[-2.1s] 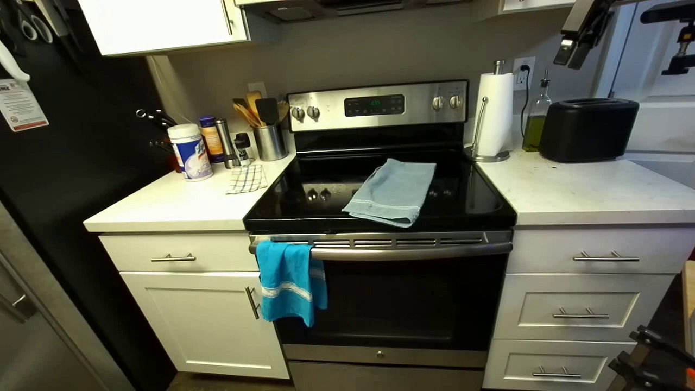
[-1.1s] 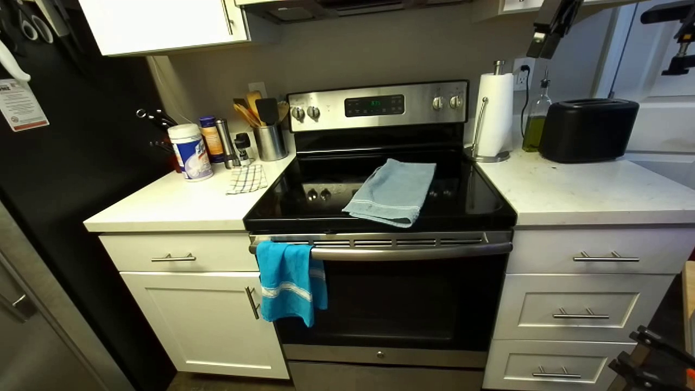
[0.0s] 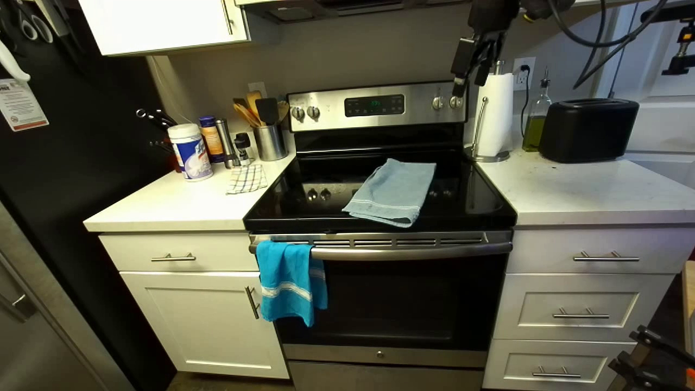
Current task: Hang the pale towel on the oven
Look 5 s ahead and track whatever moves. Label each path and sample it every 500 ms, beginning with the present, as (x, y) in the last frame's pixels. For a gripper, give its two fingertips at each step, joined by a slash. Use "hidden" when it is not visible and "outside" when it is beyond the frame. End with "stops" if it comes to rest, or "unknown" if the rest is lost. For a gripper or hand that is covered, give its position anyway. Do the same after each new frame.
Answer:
gripper: (479, 85)/(458, 95) (458, 122)/(438, 138) (435, 146)/(418, 165) (421, 165)/(407, 187) (420, 170)/(406, 191) (419, 172)/(406, 193) (403, 185)/(388, 211) (395, 190)/(381, 220) (384, 196)/(372, 228) (370, 189)/(361, 222) (368, 188)/(360, 220)

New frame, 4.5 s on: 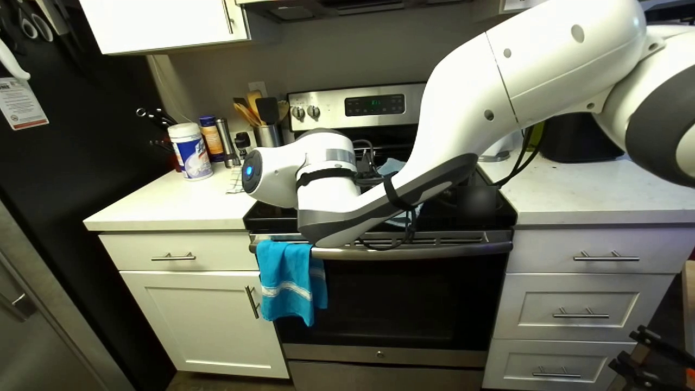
gripper: (369, 189)/(361, 222) (368, 188)/(360, 220) (367, 189)/(359, 221) (358, 192)/(353, 223) (360, 200)/(356, 231) (377, 195)/(375, 226) (388, 189)/(386, 220) (390, 188)/(388, 219) (389, 174)/(386, 205) (389, 171)/(386, 202) (390, 179)/(388, 195)

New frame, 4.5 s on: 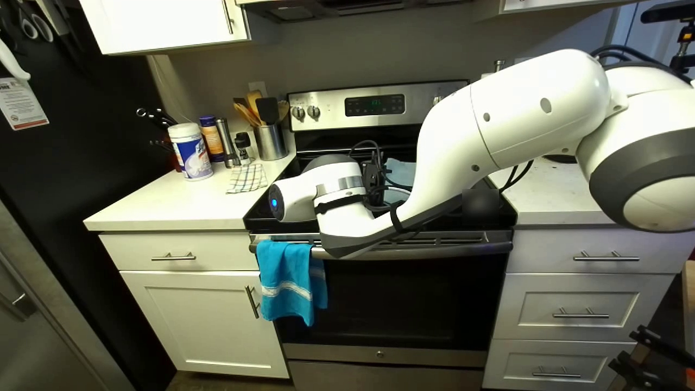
pale blue towel: (394, 187) (394, 186) (394, 186) (394, 185) (398, 174) (401, 163) (403, 153) (406, 140) (407, 127) (408, 115) (413, 102)
gripper: (389, 171)/(386, 202) (390, 179)/(388, 195) (381, 187)/(381, 189) (377, 184)/(377, 186) (379, 154)/(379, 155) (392, 109)/(391, 110) (401, 90)/(401, 91) (410, 66)/(410, 67) (416, 15)/(416, 17) outside outside

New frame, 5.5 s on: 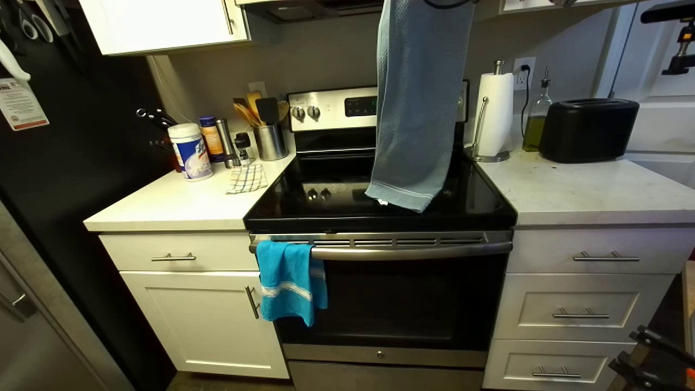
pale blue towel: (418, 89) (419, 92) (420, 94) (421, 98) (421, 103) (420, 108) (413, 116) (405, 123) (396, 139) (387, 157) (383, 170)
gripper: outside outside outside outside outside outside outside outside outside (365, 4)/(365, 6) (354, 66)/(354, 68)

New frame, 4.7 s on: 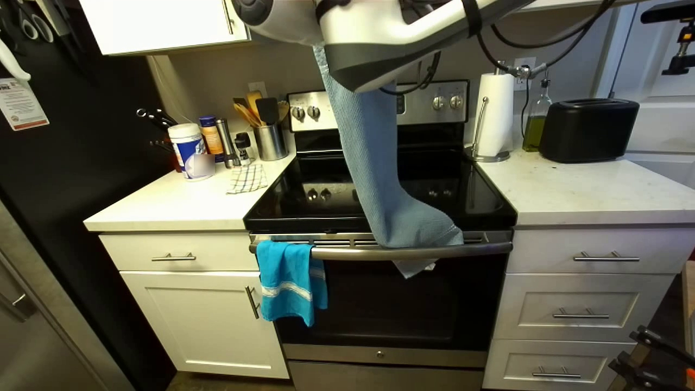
pale blue towel: (383, 163) (383, 173) (383, 184) (386, 159) (376, 126) (363, 127) (363, 147) (363, 168) (360, 189) (357, 211) (354, 234)
gripper: (359, 28)/(359, 30) (355, 77)/(354, 79) (359, 80)/(358, 82) (361, 25)/(361, 27) outside outside outside (346, 12)/(346, 14) (340, 68)/(340, 70) (339, 102)/(339, 104) (347, 125)/(347, 127)

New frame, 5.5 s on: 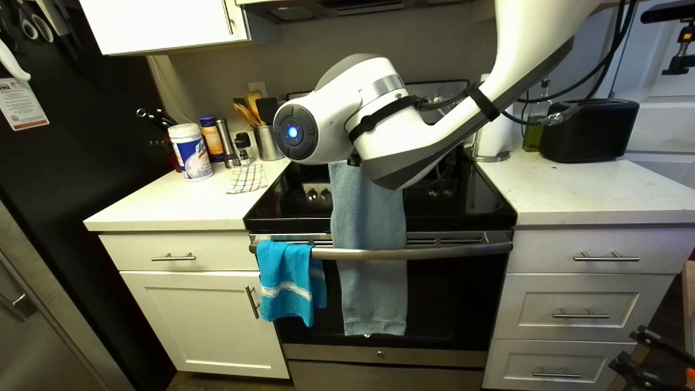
pale blue towel: (370, 241) (378, 226) (368, 239) (356, 255) (347, 268) (347, 275) (347, 286) (346, 300) (348, 299) (351, 291) (352, 294)
gripper: (366, 134)/(366, 136) (374, 114)/(373, 115) (353, 112)/(353, 114) (313, 155)/(313, 157) (310, 196)/(311, 198) (296, 207)/(297, 208) (278, 209)/(279, 211) (290, 229)/(290, 231) (342, 292)/(342, 294) (349, 312)/(349, 313) (351, 320)/(351, 322)

